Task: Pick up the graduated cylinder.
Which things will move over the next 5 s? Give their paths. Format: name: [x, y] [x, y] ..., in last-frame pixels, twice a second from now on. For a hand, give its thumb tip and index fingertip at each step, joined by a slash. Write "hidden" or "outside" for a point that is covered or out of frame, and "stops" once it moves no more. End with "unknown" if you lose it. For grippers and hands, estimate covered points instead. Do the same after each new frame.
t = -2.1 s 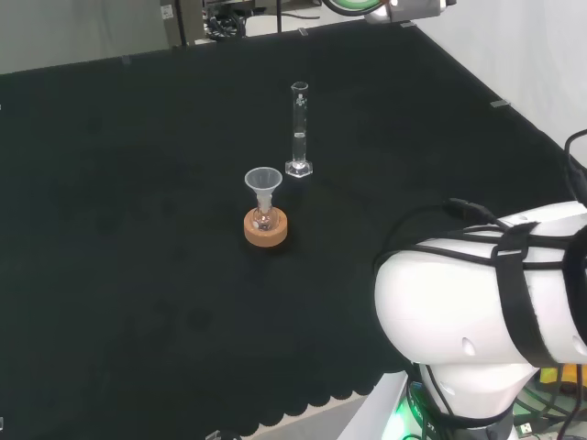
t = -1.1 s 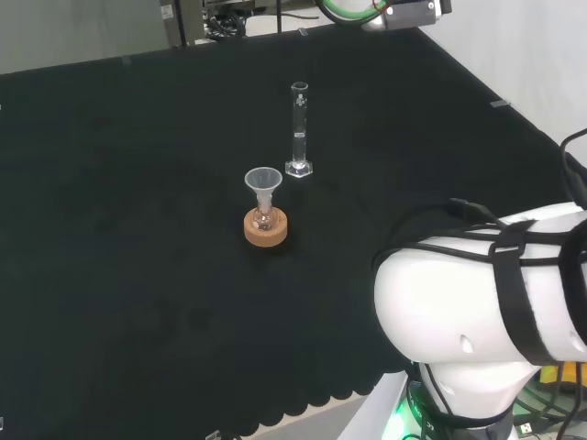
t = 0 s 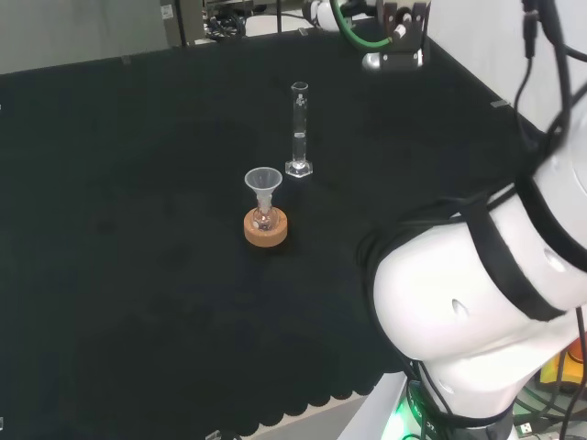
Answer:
five-fingered robot hand: [306, 7]/[319, 0] [312, 29]/[325, 11] [317, 51]/[331, 21] [324, 39]/[334, 8] [343, 15]/[353, 0] [321, 86]/[328, 49] [313, 105]/[318, 66] [307, 114]/[311, 75] [306, 119]/[309, 82] [302, 124]/[304, 88] [297, 128]/[298, 94]

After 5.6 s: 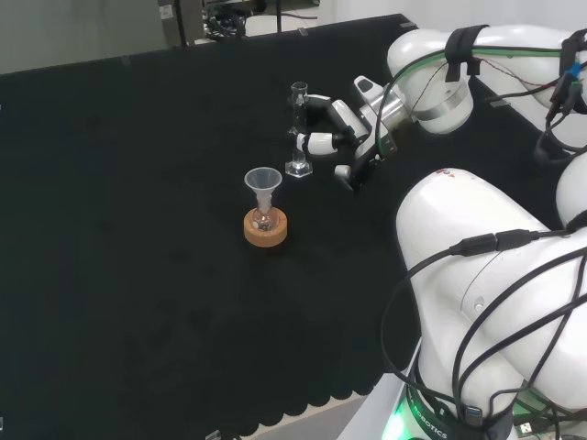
five-fingered robot hand: [292, 134]/[291, 101] [295, 132]/[295, 101] [299, 130]/[298, 102] [294, 132]/[289, 105] [287, 136]/[281, 111] [288, 136]/[282, 111] [292, 135]/[285, 112] [292, 134]/[284, 114] [291, 135]/[284, 117] [289, 137]/[285, 120] [294, 132]/[290, 117]

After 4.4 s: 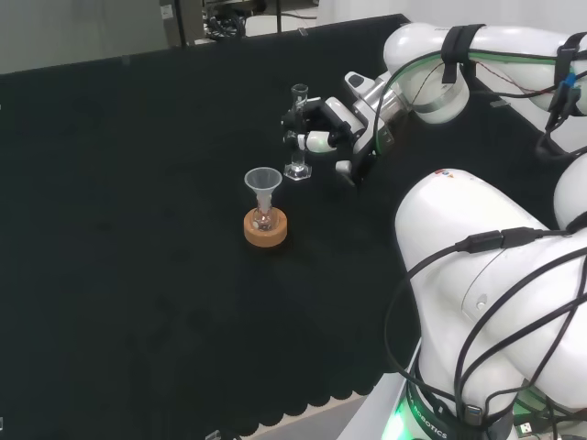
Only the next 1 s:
glass graduated cylinder: [298, 134] [303, 127] [312, 121]
five-fingered robot hand: [289, 137]/[284, 121] [292, 133]/[288, 118] [301, 127]/[297, 114]

